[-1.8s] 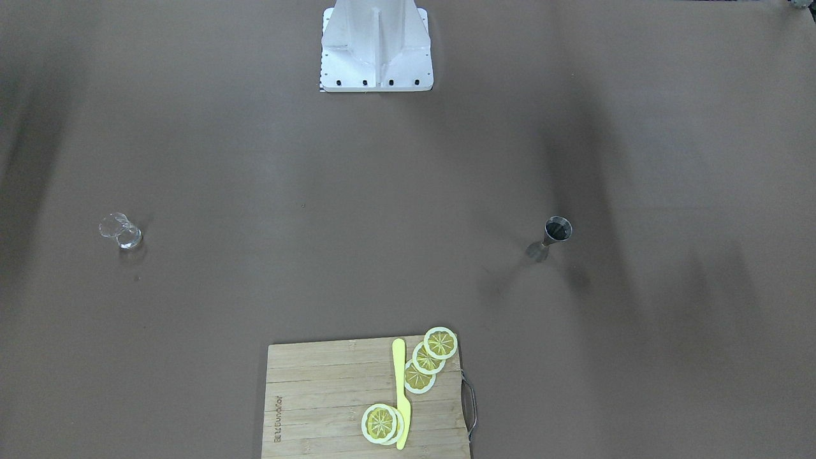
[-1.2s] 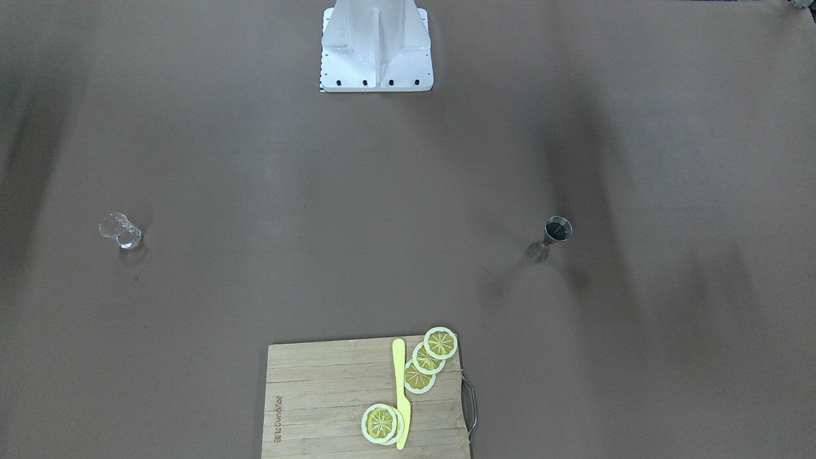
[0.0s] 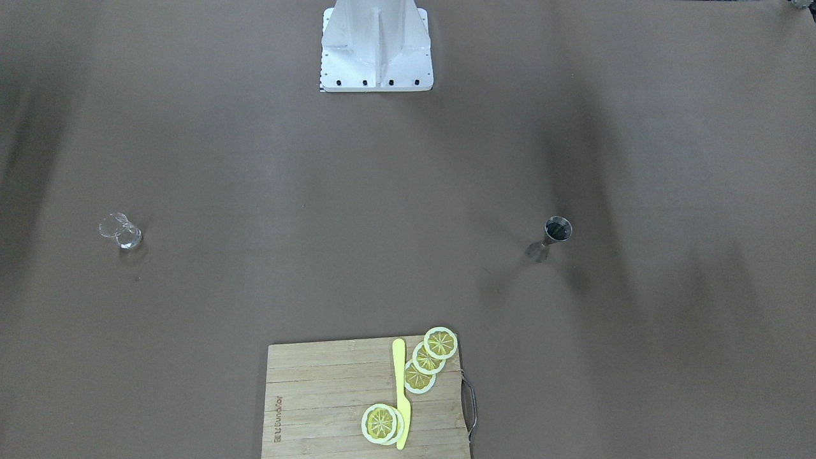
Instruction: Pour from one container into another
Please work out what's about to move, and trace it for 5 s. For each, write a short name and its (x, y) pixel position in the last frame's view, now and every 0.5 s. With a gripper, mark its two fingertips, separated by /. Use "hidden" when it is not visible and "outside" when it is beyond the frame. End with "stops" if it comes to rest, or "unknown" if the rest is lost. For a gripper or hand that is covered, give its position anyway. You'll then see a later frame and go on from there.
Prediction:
robot's left gripper: outside outside outside outside outside outside outside outside outside/(815, 222) (752, 208)/(709, 227) (649, 176)/(602, 194)
robot's right gripper: outside outside outside outside outside outside outside outside outside outside (8, 159)/outside

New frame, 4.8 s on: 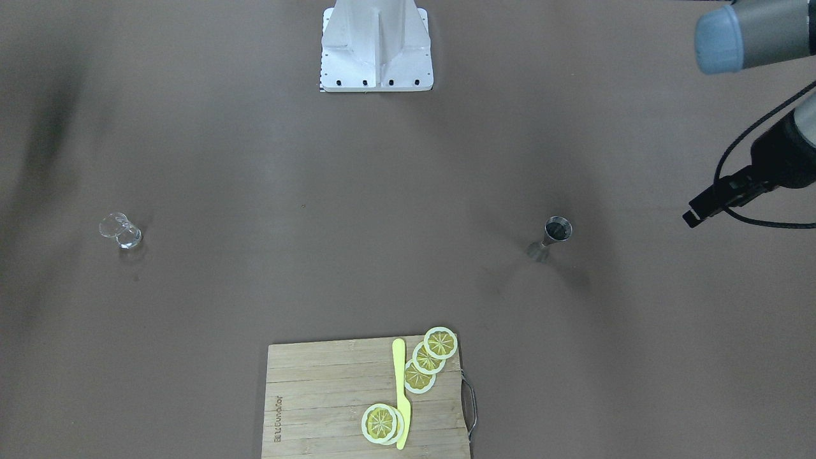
robot's left gripper: (684, 189)/(636, 206) (610, 156)/(566, 175) (586, 142)/(541, 155) (579, 144)/(534, 155) (580, 164)/(533, 175) (566, 166)/(520, 177) (549, 168)/(507, 179) (556, 187)/(517, 198) (560, 200)/(522, 211) (560, 208)/(519, 220) (568, 217)/(528, 231)
robot's right gripper: outside (26, 162)/outside (51, 176)/(8, 210) (75, 192)/(38, 228) (87, 199)/(53, 236) (94, 202)/(64, 240) (97, 199)/(68, 238) (97, 187)/(69, 227) (90, 185)/(64, 225) (83, 195)/(52, 234) (96, 191)/(70, 229)

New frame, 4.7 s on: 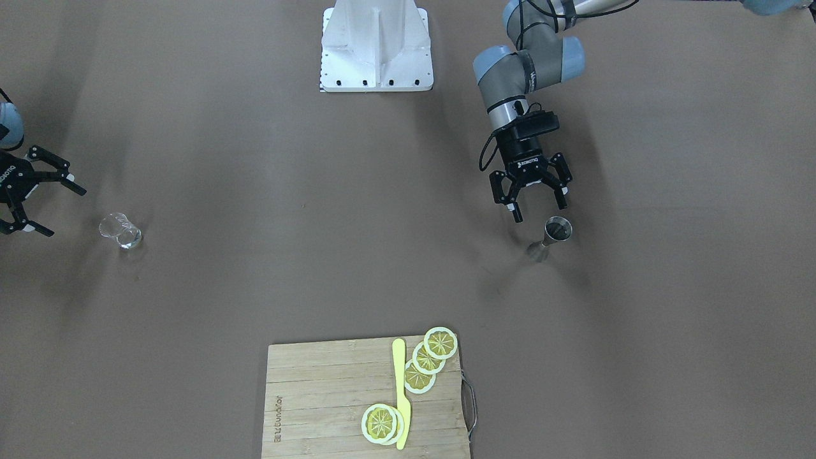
robot's left gripper: (562, 210)/(521, 223) (573, 220)/(533, 234) (566, 230)/(527, 245) (569, 235)/(531, 249) (574, 240)/(538, 253) (573, 242)/(542, 255) (574, 243)/(542, 256) (571, 245)/(540, 257) (569, 247)/(541, 259) stops
robot's right gripper: (85, 196)/(54, 234) (104, 188)/(80, 226) (109, 192)/(89, 230) (114, 204)/(94, 243) (118, 210)/(98, 250) (120, 213)/(100, 253) (124, 216)/(104, 255) (131, 214)/(113, 253) (135, 214)/(118, 251) (137, 217)/(122, 250) (138, 224)/(128, 245)

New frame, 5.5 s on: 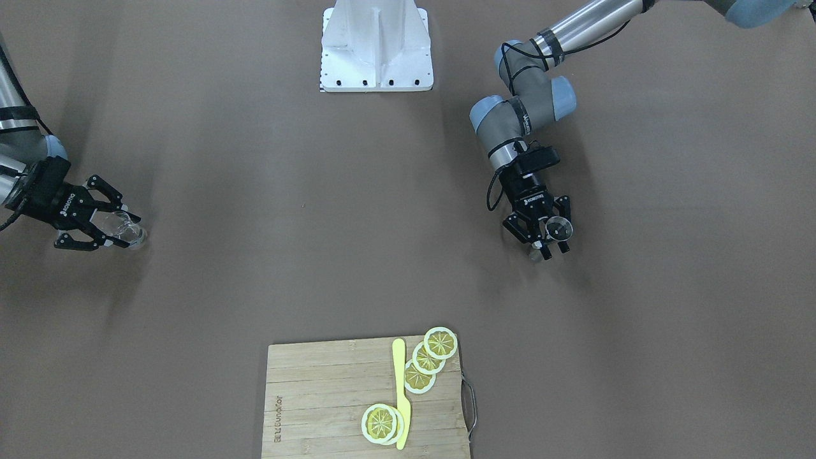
small clear glass cup: (125, 231) (134, 231) (144, 231) (155, 233) (177, 214) (198, 193) (213, 177) (201, 174) (201, 173) (210, 173) (219, 172)
steel double-cone jigger: (551, 237) (557, 236) (563, 236) (567, 237) (530, 230) (491, 223) (450, 214) (402, 199) (369, 186) (350, 175) (331, 164)
robot's left gripper: (566, 254)/(550, 260) (565, 256)/(556, 260) (572, 256)/(563, 260) (577, 257)/(567, 261) (568, 252)/(558, 256) (516, 249)/(504, 250) (455, 240)/(443, 239) (400, 225)/(389, 220) (353, 200)/(344, 193) (328, 187)/(320, 179) (328, 189)/(321, 181)
robot's right gripper: (139, 223)/(130, 245) (146, 225)/(135, 247) (163, 226)/(152, 250) (179, 229)/(163, 253) (205, 217)/(188, 240) (229, 189)/(216, 212) (232, 172)/(226, 194) (216, 170)/(213, 193) (206, 170)/(205, 193) (213, 169)/(215, 192) (234, 166)/(238, 188)

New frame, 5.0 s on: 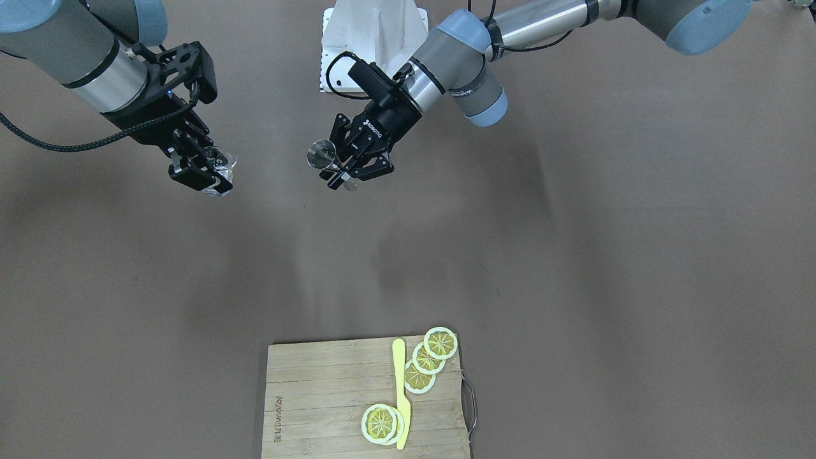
small clear glass cup: (218, 172) (237, 168) (255, 163) (262, 158) (269, 154) (272, 148) (274, 142) (275, 136) (270, 134) (266, 132) (262, 129)
robot's right gripper: (233, 166)/(237, 188) (245, 165)/(248, 187) (263, 159)/(263, 182) (270, 153)/(268, 177) (275, 150)/(272, 174) (279, 146)/(276, 171) (277, 139)/(274, 164) (282, 134)/(279, 159) (278, 133)/(274, 157) (276, 130)/(274, 154) (267, 126)/(267, 150)

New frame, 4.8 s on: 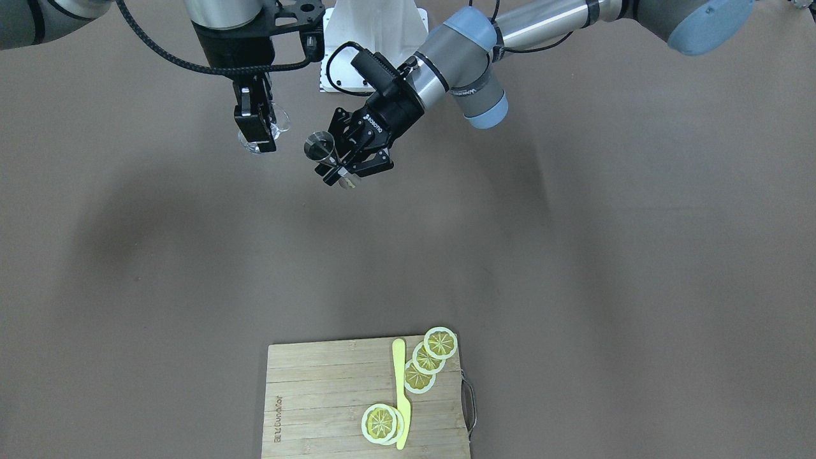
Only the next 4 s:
small clear glass cup: (263, 130) (261, 127) (259, 125) (262, 126) (265, 127) (268, 127) (272, 126) (276, 124) (280, 123)
robot's right gripper: (270, 127)/(269, 150) (264, 125)/(265, 148) (265, 121)/(266, 145) (275, 126)/(277, 151) (277, 127)/(279, 152) (271, 123)/(273, 147) (272, 120)/(275, 144) (278, 120)/(282, 144) (282, 120)/(288, 145)

